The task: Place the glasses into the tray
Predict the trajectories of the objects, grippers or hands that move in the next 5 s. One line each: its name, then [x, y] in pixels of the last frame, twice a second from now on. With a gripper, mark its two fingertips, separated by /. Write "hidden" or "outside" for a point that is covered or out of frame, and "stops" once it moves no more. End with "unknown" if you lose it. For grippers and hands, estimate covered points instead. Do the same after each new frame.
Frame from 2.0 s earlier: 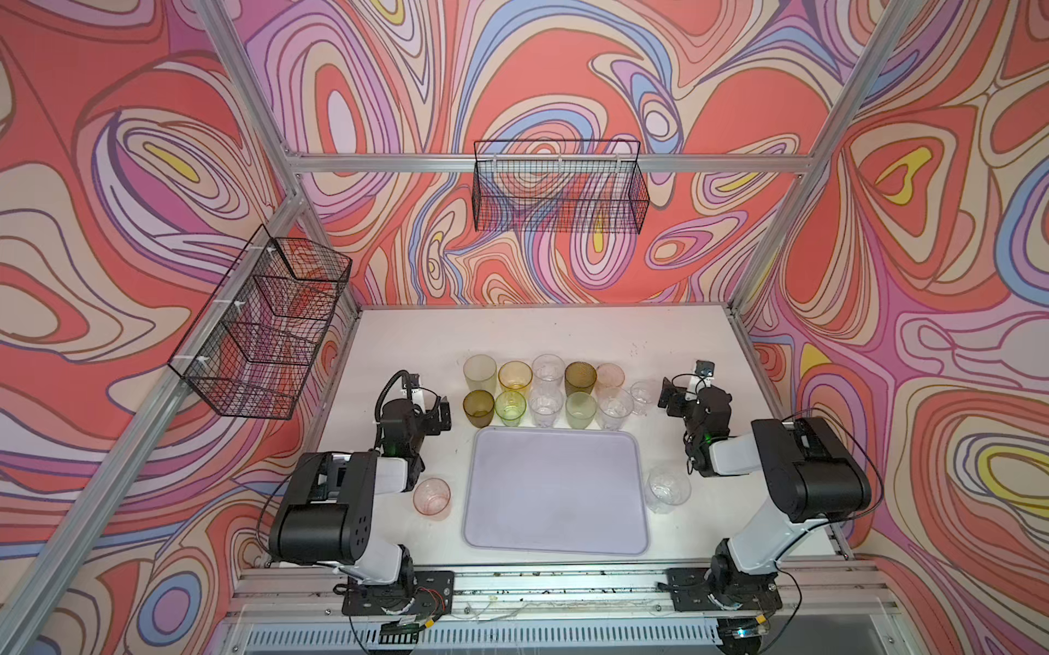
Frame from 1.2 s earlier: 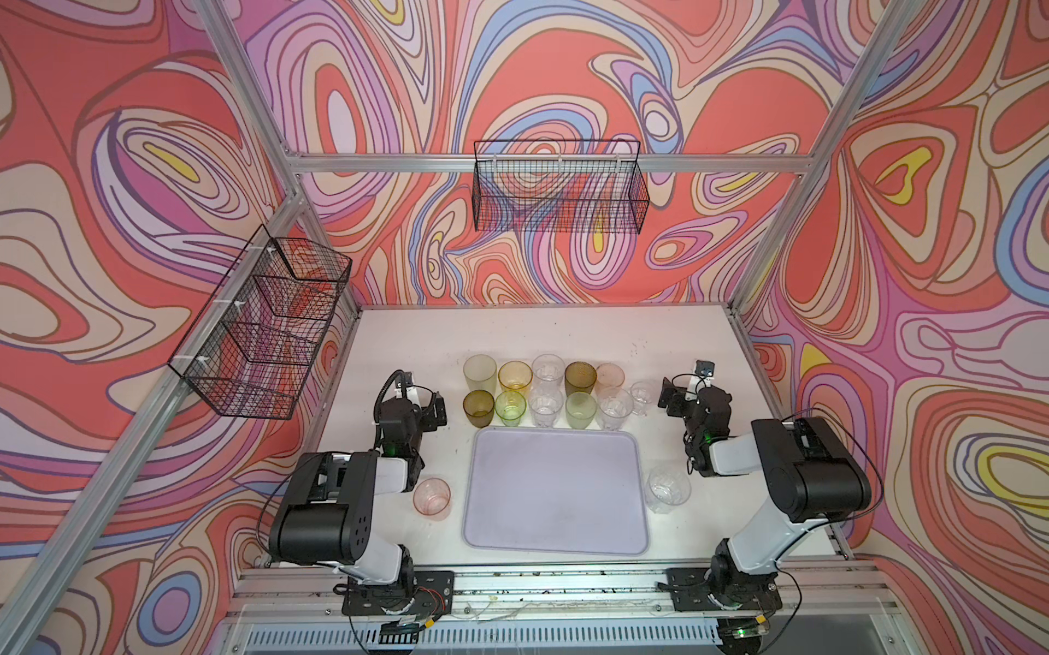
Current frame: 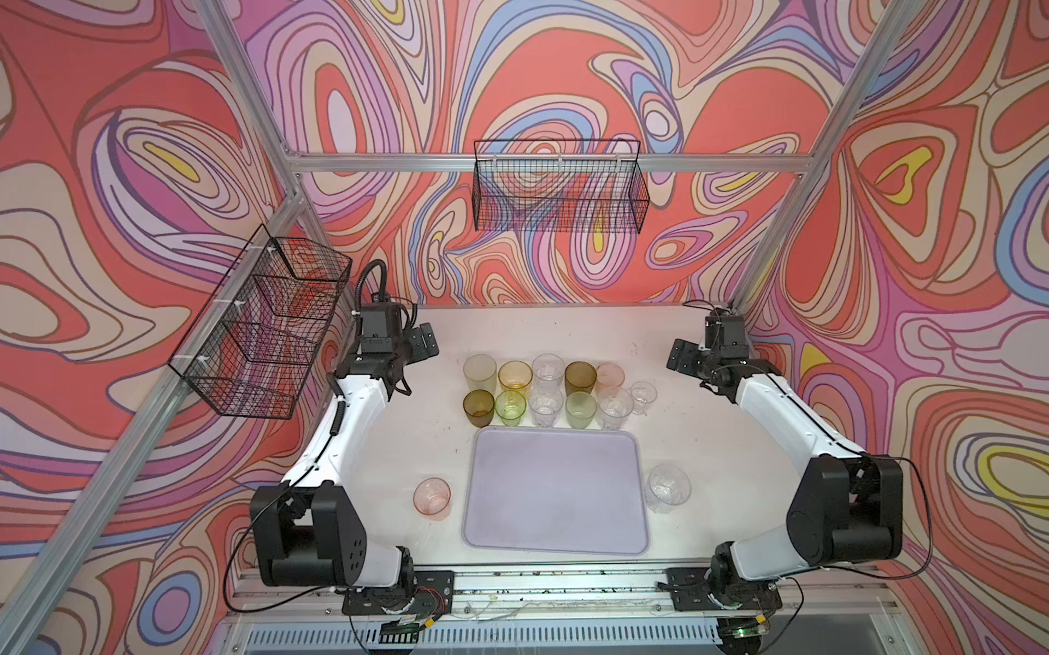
small clear glass: [643, 398] [643, 398] [643, 398] [643, 398] [643, 398] [644, 397] [646, 404] [643, 421] [628, 434] [625, 441] [624, 442]
robot's left gripper: [390, 347]/[429, 335] [416, 368]/[452, 359] [434, 371]/[466, 363] [447, 370]/[478, 364] [455, 372]/[487, 366] stops
robot's right gripper: [671, 354]/[707, 365] [656, 372]/[682, 382] [646, 383]/[664, 391] [644, 392]/[656, 397] [649, 396]/[655, 398] [656, 401]/[656, 401] [668, 398]/[668, 398] [659, 422]/[659, 422] [641, 433]/[641, 433] stops

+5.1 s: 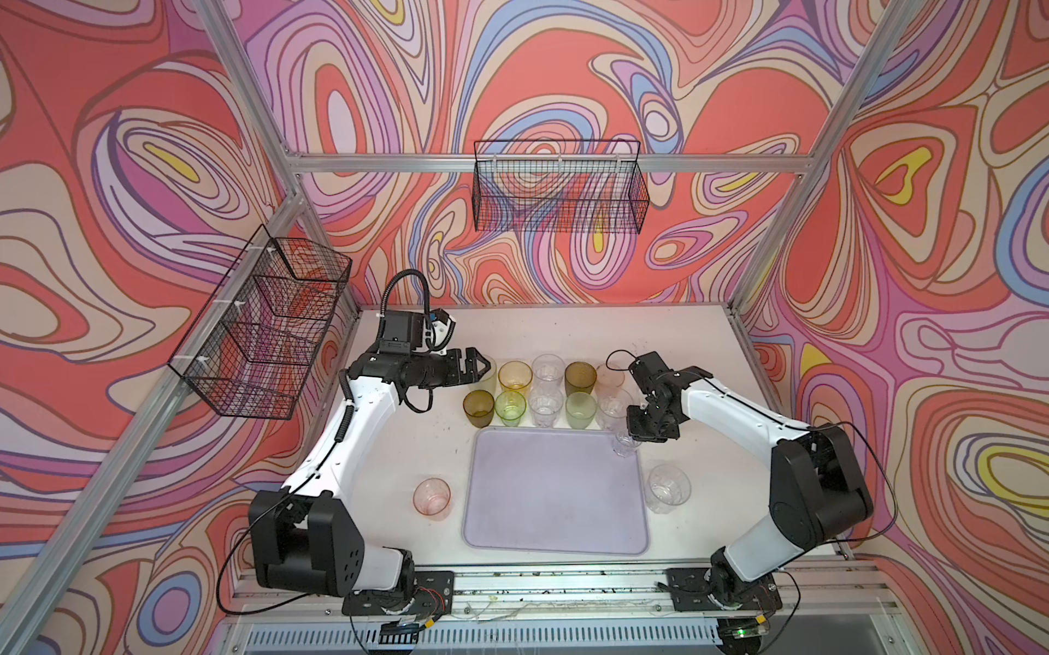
wide clear glass: [667, 486] [667, 486] [667, 486] [667, 486] [667, 487] [669, 489] [669, 475] [655, 467] [634, 465] stops
robot's right gripper: [637, 439]/[641, 439] [638, 431]/[651, 432] [647, 446]/[663, 448] [645, 482]/[658, 483] [645, 491]/[654, 492] [650, 490]/[650, 490] [650, 469]/[650, 469] [635, 465]/[635, 465] [617, 466]/[617, 466] stops

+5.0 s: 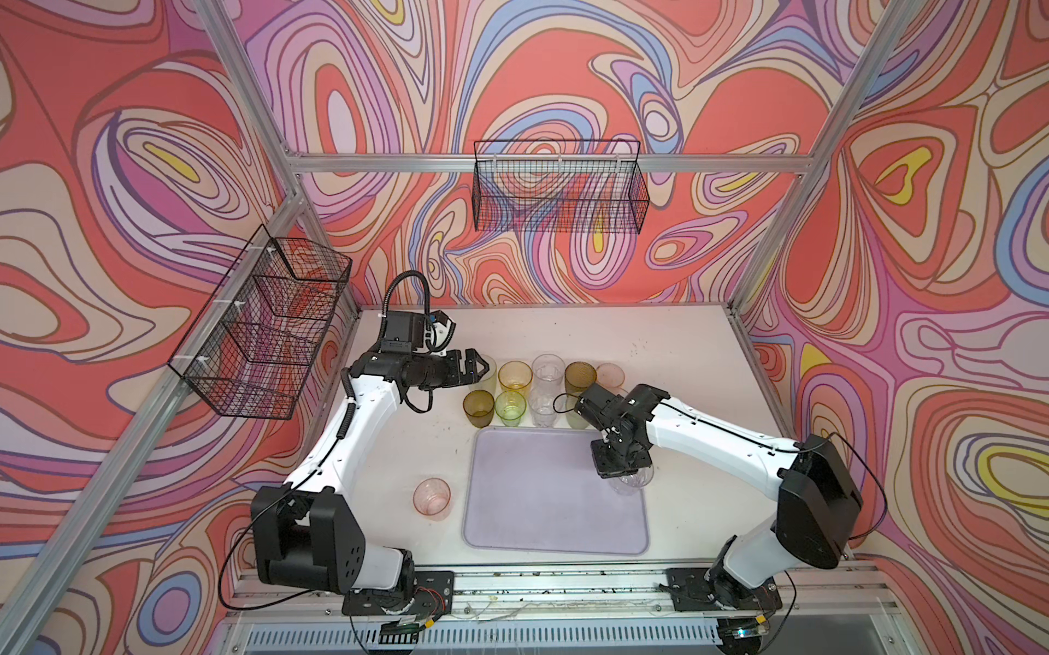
large clear glass: hidden hidden hidden hidden [613, 408] [613, 408] [615, 408] [620, 407] [627, 401] [636, 393] [635, 392]
robot's right gripper: [613, 473]/[614, 473] [608, 471]/[622, 468] [600, 443]/[617, 439] [588, 422]/[604, 417] [601, 408]/[612, 406] [600, 408]/[608, 406] [601, 413]/[606, 412] [606, 412]/[606, 412] [613, 412]/[613, 412] [621, 390]/[621, 390] [624, 387]/[624, 387]

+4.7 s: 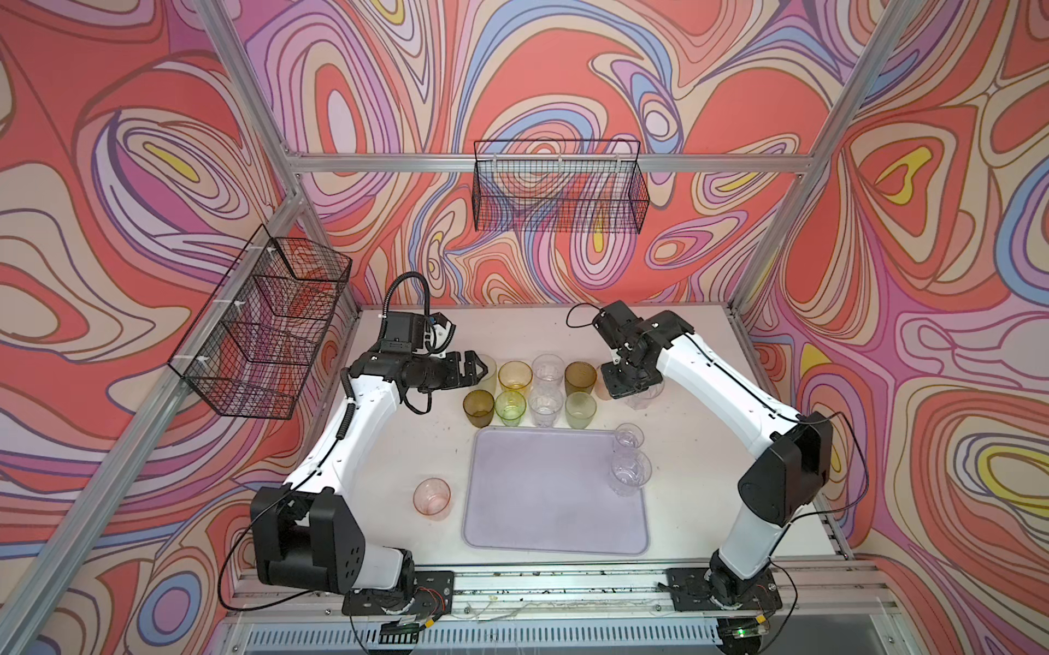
large clear glass: [641, 388] [633, 394] [610, 414] [596, 448] [606, 483] [619, 504] [631, 519] stops
robot's right gripper: [625, 388]/[625, 388] [616, 391]/[616, 391] [591, 418]/[591, 418] [577, 452]/[577, 452] [584, 492]/[584, 492] [600, 513]/[600, 513] [611, 522]/[611, 522] [615, 526]/[615, 526] [614, 524]/[616, 524] [612, 517]/[619, 516] [612, 464]/[623, 463]

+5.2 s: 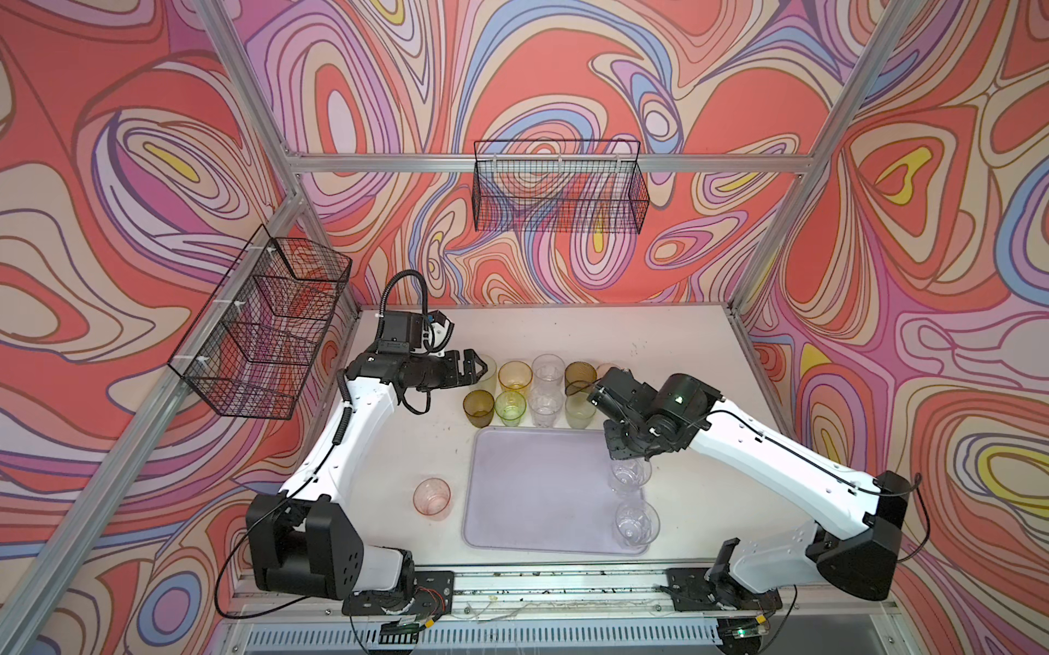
frosted pink glass: [608, 382] [608, 382] [608, 382] [608, 382] [608, 382] [608, 382] [611, 380] [619, 378] [626, 383] [615, 397] [604, 411]
robot's right gripper: [619, 444]/[631, 442] [625, 398]/[637, 398] [623, 373]/[634, 373] [621, 373]/[630, 373] [619, 374]/[624, 374] [622, 373]/[622, 373] [624, 373]/[624, 373] [636, 367]/[636, 367] [645, 373]/[645, 373] [632, 389]/[632, 389] [616, 409]/[616, 409]

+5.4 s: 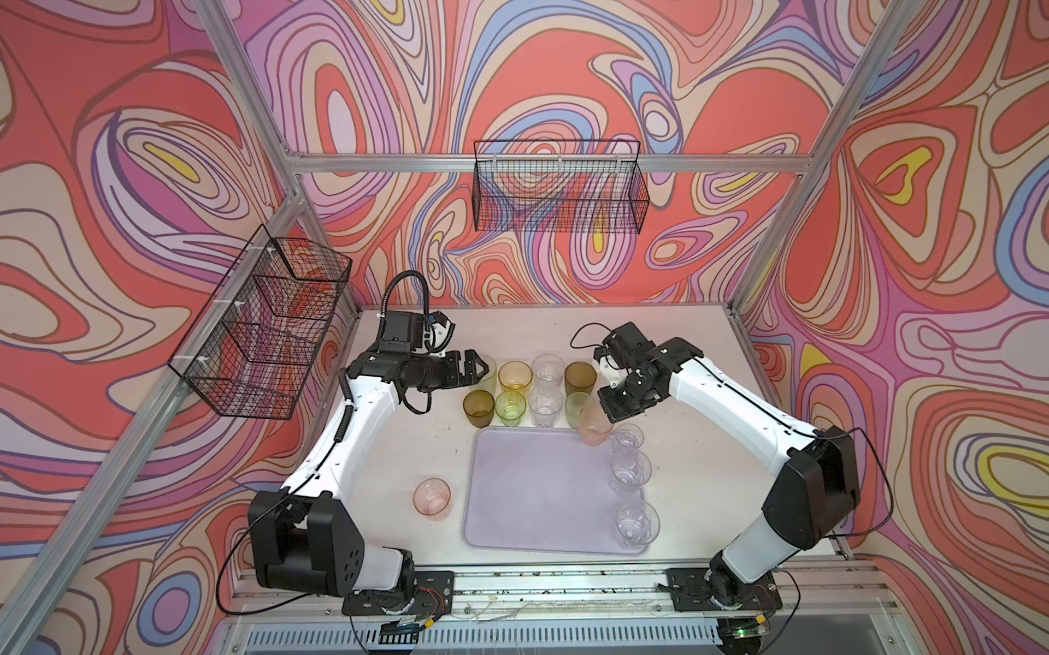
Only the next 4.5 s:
robot's right gripper: [609, 414]/[609, 414] [607, 420]/[607, 420] [606, 425]/[606, 425] [606, 426]/[606, 426] [606, 428]/[606, 428] [607, 429]/[608, 428] [599, 416]/[606, 413] [578, 408]/[587, 404] [568, 415]/[575, 411] [566, 416]/[572, 413]

